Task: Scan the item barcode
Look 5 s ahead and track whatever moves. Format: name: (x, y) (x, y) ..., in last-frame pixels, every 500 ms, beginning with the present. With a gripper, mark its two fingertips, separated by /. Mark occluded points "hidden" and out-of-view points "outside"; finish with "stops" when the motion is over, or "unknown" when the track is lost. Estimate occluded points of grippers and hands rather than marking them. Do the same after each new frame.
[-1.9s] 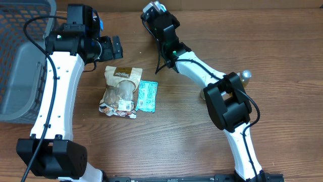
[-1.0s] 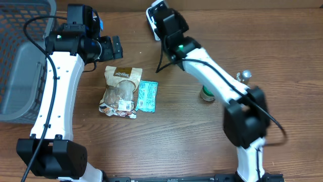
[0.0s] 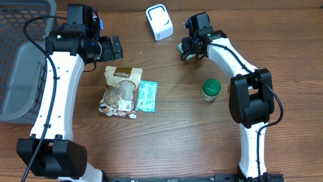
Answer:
small teal tissue pack: (187, 51) (187, 51) (195, 66) (199, 76) (200, 79) stops
robot's left gripper: (95, 57)/(120, 51) (95, 57)/(120, 51) (95, 57)/(120, 51) (95, 57)/(120, 51) (95, 57)/(120, 51) (95, 57)/(120, 51) (95, 57)/(120, 51) (95, 57)/(120, 51) (95, 57)/(120, 51) (96, 59)/(121, 52) (122, 78)/(122, 78)
robot's right gripper: (185, 47)/(194, 46) (186, 52)/(195, 51) (198, 66)/(198, 66) (200, 76)/(212, 76) (176, 76)/(199, 77) (169, 75)/(191, 76) (168, 74)/(190, 75) (168, 74)/(190, 75) (163, 70)/(184, 71) (160, 73)/(181, 77) (163, 81)/(183, 85)

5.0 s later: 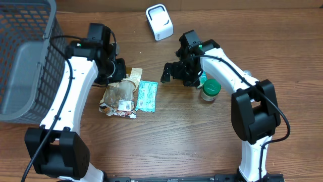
teal wipes packet: (147, 96) (147, 96) (149, 97) (161, 103) (166, 107) (166, 107) (166, 107) (166, 107) (161, 105) (154, 103) (153, 103)
robot's left gripper: (121, 78)/(121, 78) (139, 88)/(140, 88) (139, 93)/(139, 93) (153, 98)/(153, 98) (158, 105)/(159, 105) (164, 116)/(164, 116) (150, 111)/(150, 111) (163, 111)/(163, 111) (164, 115)/(164, 115) (145, 106)/(145, 106) (140, 102)/(141, 103)
robot's right gripper: (163, 80)/(183, 85) (164, 83)/(184, 88) (164, 83)/(184, 88) (162, 84)/(182, 88) (166, 85)/(185, 88) (167, 88)/(187, 91) (167, 88)/(187, 91) (167, 88)/(186, 91) (167, 88)/(186, 91) (166, 86)/(186, 91) (160, 89)/(176, 94)

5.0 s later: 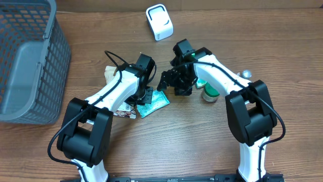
teal wipes packet: (153, 103) (153, 103) (151, 104) (148, 105) (149, 105) (149, 105) (149, 105) (150, 104) (157, 101) (160, 101) (163, 101)
robot's left gripper: (140, 103)/(141, 103) (139, 102)/(140, 102) (140, 102)/(140, 102) (139, 101)/(140, 101) (144, 99)/(144, 99) (140, 98)/(140, 98) (139, 101)/(139, 101) (139, 101)/(139, 101) (142, 89)/(142, 89) (120, 70)/(131, 70) (101, 76)/(116, 74)
robot's right gripper: (159, 90)/(175, 94) (158, 98)/(170, 102) (153, 97)/(159, 99) (151, 99)/(156, 101) (156, 98)/(161, 101) (157, 100)/(163, 103) (157, 100)/(162, 103) (154, 101)/(156, 102) (164, 101)/(164, 101) (168, 99)/(168, 99) (170, 99)/(170, 99)

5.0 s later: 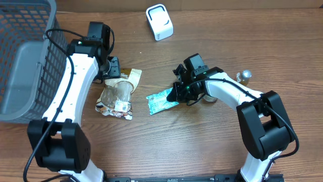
teal wipes packet: (163, 101) (163, 102) (164, 102) (166, 98) (171, 103) (172, 104) (167, 108) (169, 110) (170, 111) (171, 110) (174, 82)
robot's left gripper: (101, 76)/(116, 74) (97, 81)/(121, 78) stops
robot's right gripper: (170, 99)/(170, 99) (171, 100)/(171, 100) (171, 100)/(171, 100) (177, 93)/(177, 93) (181, 101)/(181, 101) (181, 102)/(181, 102) (176, 106)/(176, 106) (178, 108)/(178, 108) (179, 109)/(179, 109) (180, 108)/(180, 108) (185, 109)/(185, 109)

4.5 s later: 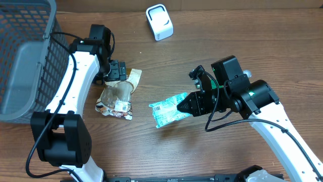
teal wipes packet: (171, 110) (174, 82) (177, 54) (177, 39) hidden (164, 13) (164, 14) (164, 16) (164, 18) hidden (170, 83)
robot's right gripper: (180, 108)/(180, 108) (185, 109)/(185, 109) (185, 51)/(185, 51) (182, 36)/(182, 36) (170, 23)/(170, 23) (168, 13)/(168, 13) (169, 8)/(169, 8) (168, 19)/(168, 19) (164, 24)/(164, 24) (164, 22)/(164, 21) (169, 59)/(169, 59)

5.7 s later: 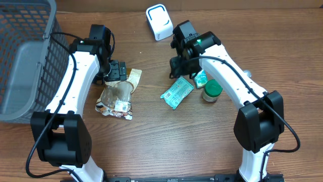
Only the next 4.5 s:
teal wipes packet: (177, 93) (177, 93) (181, 95) (191, 99) (196, 99) stops
robot's left gripper: (97, 81)/(122, 78) (97, 81)/(122, 78) (97, 81)/(122, 78) (97, 81)/(122, 78) (97, 81)/(122, 78) (97, 81)/(122, 78) (97, 81)/(122, 78) (95, 78)/(119, 75) (97, 74)/(122, 75) (115, 76)/(115, 76)
robot's right gripper: (174, 73)/(185, 70) (165, 72)/(168, 73) (169, 87)/(171, 87) (180, 97)/(184, 98) (174, 93)/(180, 95) (173, 91)/(182, 93) (165, 86)/(186, 92) (163, 83)/(185, 88) stops

